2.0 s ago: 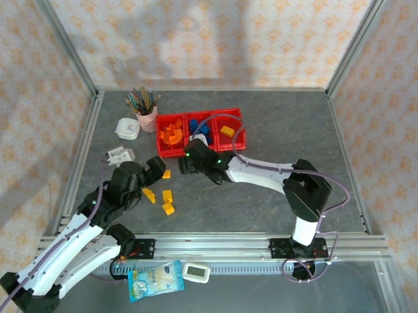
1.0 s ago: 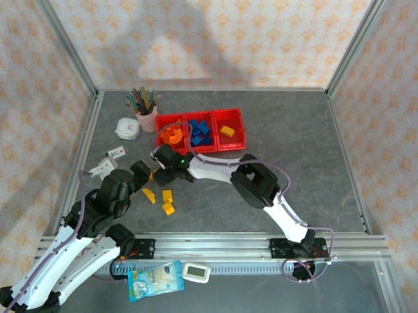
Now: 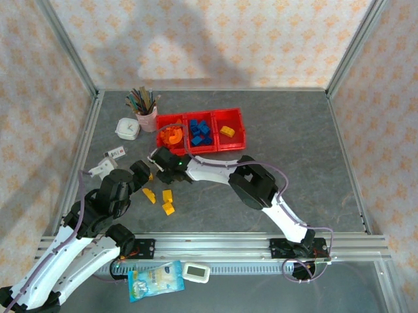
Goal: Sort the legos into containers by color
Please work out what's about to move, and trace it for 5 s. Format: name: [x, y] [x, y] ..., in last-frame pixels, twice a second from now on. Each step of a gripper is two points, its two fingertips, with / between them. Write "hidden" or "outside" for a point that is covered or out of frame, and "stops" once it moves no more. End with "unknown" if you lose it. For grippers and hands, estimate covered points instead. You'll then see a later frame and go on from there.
robot's left gripper: [121, 179]/[139, 163] [130, 174]/[148, 159] [147, 165]/[167, 153] [144, 164]/[163, 151] [121, 175]/[139, 159] [117, 178]/[134, 161] [117, 178]/[134, 161] [118, 177]/[136, 161] [139, 165]/[158, 152] [153, 157]/[172, 145] [146, 157]/[165, 145]
robot's right gripper: [163, 174]/[167, 170] [188, 158]/[194, 155] [223, 123]/[230, 123] [213, 123]/[226, 122] [160, 164]/[175, 157] [141, 178]/[156, 168] [144, 178]/[153, 171] [152, 175]/[157, 171] [203, 133]/[210, 132] [225, 118]/[233, 118] [215, 124]/[228, 124]

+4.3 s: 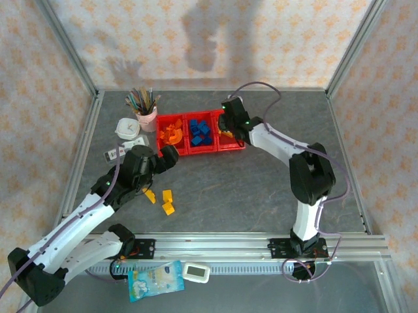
small yellow lego brick: [167, 196] [167, 196] [167, 196] [167, 196] hidden hidden hidden [231, 129] [233, 127] stops
robot's left gripper: [151, 159]/[170, 147] [152, 156]/[171, 144] [132, 167]/[150, 153] [119, 179]/[136, 162] [118, 179]/[136, 162] [125, 175]/[142, 159] [150, 160]/[168, 147] [155, 157]/[174, 144] [135, 166]/[153, 152] [121, 180]/[138, 163] [121, 180]/[137, 163]
robot's right gripper: [223, 120]/[230, 121] [222, 116]/[234, 117] [183, 155]/[198, 150] [162, 190]/[179, 183] [162, 193]/[172, 188] [173, 182]/[180, 180] [224, 125]/[231, 126] [224, 116]/[236, 118] [191, 156]/[207, 151] [164, 204]/[181, 193] [161, 210]/[174, 201]

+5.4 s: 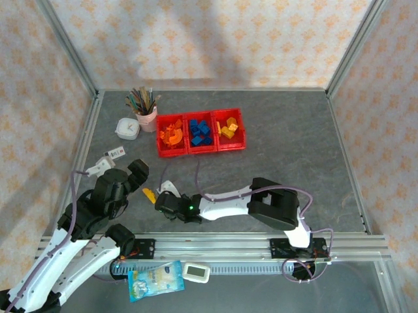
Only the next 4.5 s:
long curved yellow lego: [149, 195] [149, 195] [149, 195] [149, 195] [149, 195] hidden hidden [201, 137] [224, 132] [226, 136]
robot's left gripper: [122, 179]/[139, 162] [138, 168]/[157, 154] [150, 161]/[170, 148] [145, 160]/[164, 148] [121, 173]/[139, 157] [115, 179]/[132, 161] [115, 178]/[133, 161] [142, 159]/[161, 146] [161, 150]/[182, 139] [109, 150]/[129, 134]
robot's right gripper: [167, 205]/[173, 201] [202, 142]/[210, 141] [222, 115]/[232, 116] [207, 128]/[224, 127] [160, 184]/[178, 174] [144, 199]/[156, 189] [153, 192]/[157, 189] [211, 132]/[215, 132] [224, 119]/[236, 119] [287, 121]/[309, 132]

